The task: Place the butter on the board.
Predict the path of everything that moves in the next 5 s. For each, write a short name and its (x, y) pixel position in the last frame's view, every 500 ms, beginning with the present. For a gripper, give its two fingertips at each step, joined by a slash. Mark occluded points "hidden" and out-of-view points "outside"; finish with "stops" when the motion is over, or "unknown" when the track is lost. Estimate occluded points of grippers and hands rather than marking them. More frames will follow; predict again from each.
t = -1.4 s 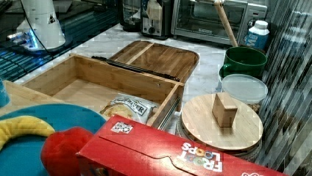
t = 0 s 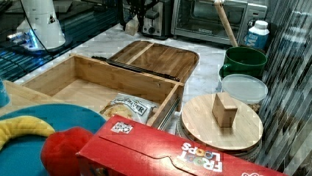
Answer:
wooden butter block: (133, 24) (142, 21) (148, 22) (148, 27) (149, 33) (144, 38) (142, 42) (143, 46) stops
robot gripper: (125, 28)/(140, 30) (136, 23)/(148, 26) (143, 23)/(153, 26) (144, 28)/(153, 32) (145, 33)/(153, 38) (141, 36)/(148, 42) (137, 38)/(150, 45) (137, 38)/(157, 46) stops

